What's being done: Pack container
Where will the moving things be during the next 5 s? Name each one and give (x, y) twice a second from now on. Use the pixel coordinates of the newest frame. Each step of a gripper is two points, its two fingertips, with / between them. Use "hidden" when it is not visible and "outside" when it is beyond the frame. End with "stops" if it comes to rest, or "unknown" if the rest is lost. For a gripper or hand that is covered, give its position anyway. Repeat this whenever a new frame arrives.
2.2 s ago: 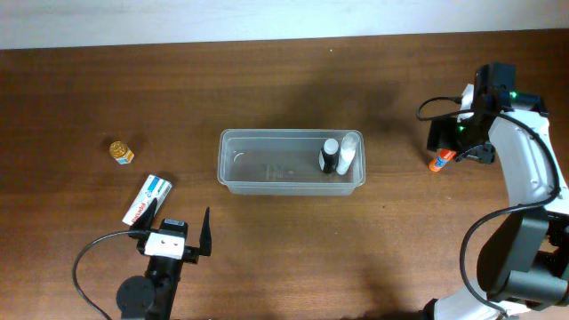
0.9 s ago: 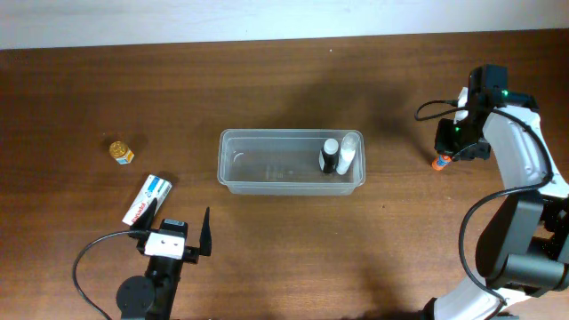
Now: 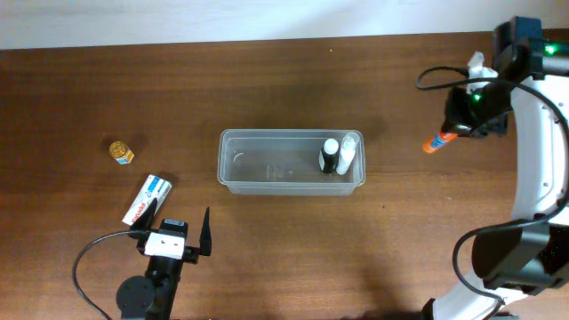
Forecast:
orange tube with white cap: (443, 139) (389, 136) (340, 150) (336, 160) (338, 167) (340, 169) stops
robot's right gripper: (442, 130)/(447, 131) (388, 129)/(393, 129) (342, 142)/(347, 141) (336, 154)/(341, 152) (338, 160)/(342, 159) (338, 169)/(343, 168) (339, 170)/(343, 169) (338, 170)/(343, 169) (336, 171)/(345, 169) (333, 173)/(349, 169) (334, 156)/(352, 152)

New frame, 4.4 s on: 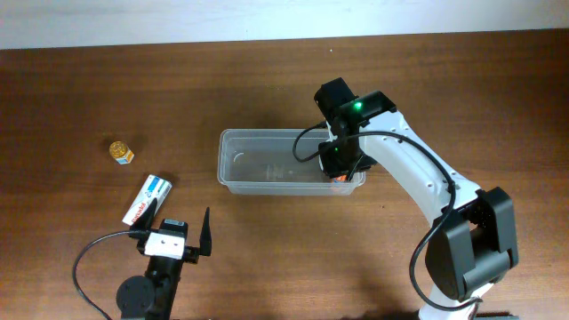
robot's left gripper: (158, 200)/(206, 208) (158, 200)/(206, 208) (158, 200)/(206, 208) (158, 200)/(206, 208) (154, 196)/(204, 204) (121, 171)/(174, 173) (122, 164)/(172, 164) (119, 166)/(164, 164) (132, 177)/(172, 180) (136, 189)/(174, 194) (128, 206)/(166, 211)
robot's right gripper: (333, 172)/(348, 168) (333, 162)/(351, 158) (358, 132)/(394, 127) (461, 110)/(512, 129) (479, 113)/(528, 135) stops

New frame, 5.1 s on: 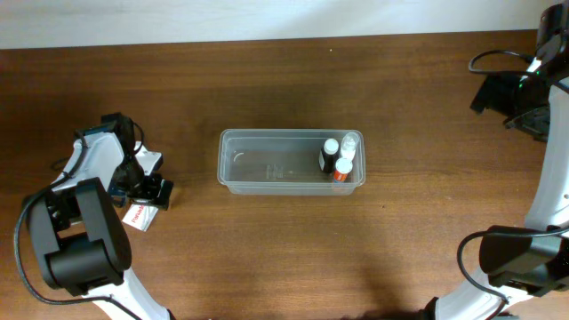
white Panadol box: (147, 203) (146, 202) (146, 202) (146, 202) (147, 202) (156, 174) (191, 116) (237, 132) (273, 147) (275, 159) (277, 161)
robot's left gripper: (128, 205)/(167, 209) (137, 201)/(175, 204) (133, 197)/(167, 201) (136, 195)/(161, 196) (139, 196)/(161, 194) (149, 168)/(169, 164) (186, 101)/(207, 105) (266, 116)/(279, 132) (281, 131)/(289, 149) (282, 145)/(287, 162) (287, 149)/(290, 166)

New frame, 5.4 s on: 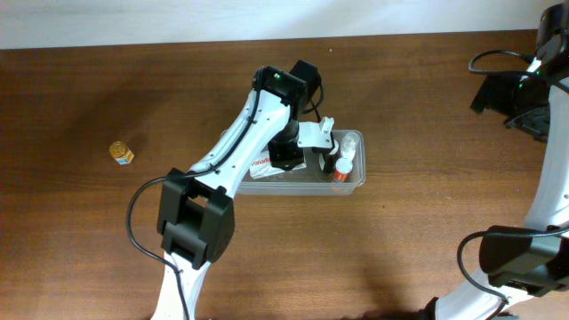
small jar with gold lid: (121, 153) (121, 153) (121, 153) (121, 153) (121, 153) (121, 153) (122, 153) (127, 152) (130, 152) (135, 150) (137, 149)
robot's left gripper: (287, 151)/(290, 168) (287, 151)/(290, 173) (286, 148)/(291, 172) (224, 81)/(259, 109) (102, 86)/(149, 84) (95, 128)/(136, 117) (117, 160)/(154, 149) (121, 157)/(146, 149) (126, 155)/(144, 149) (128, 144)/(146, 137) (127, 135)/(150, 130)

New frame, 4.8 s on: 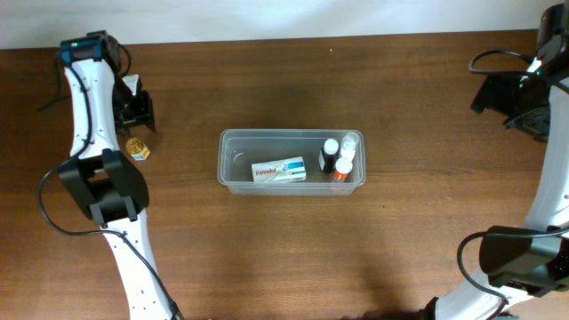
small jar with gold lid: (137, 149) (137, 149) (137, 149) (138, 149) (140, 148) (146, 131) (168, 107) (212, 113) (247, 137) (247, 149) (248, 154)
robot's left gripper: (134, 134)/(155, 129) (120, 133)/(144, 128) (128, 147)/(152, 142) (134, 152)/(152, 147) (137, 150)/(151, 147) (139, 140)/(154, 136) (164, 106)/(180, 104) (221, 95)/(238, 97) (247, 133)/(262, 137) (244, 145)/(259, 151) (245, 151)/(258, 157)

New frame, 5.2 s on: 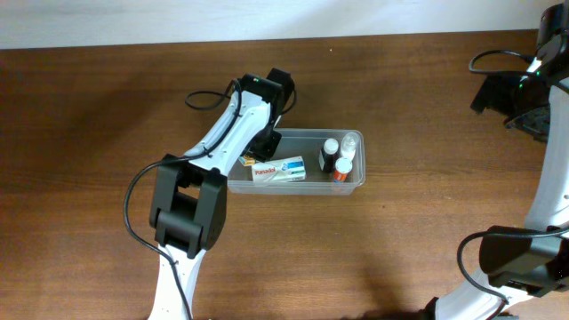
robot's left gripper: (243, 152)/(257, 158) (242, 147)/(255, 153) (244, 148)/(258, 154) (243, 147)/(259, 154) (244, 148)/(260, 155) (226, 115)/(269, 131) (199, 133)/(252, 153) (186, 169)/(236, 189) (178, 143)/(228, 152) (145, 179)/(195, 183) (149, 189)/(199, 194)

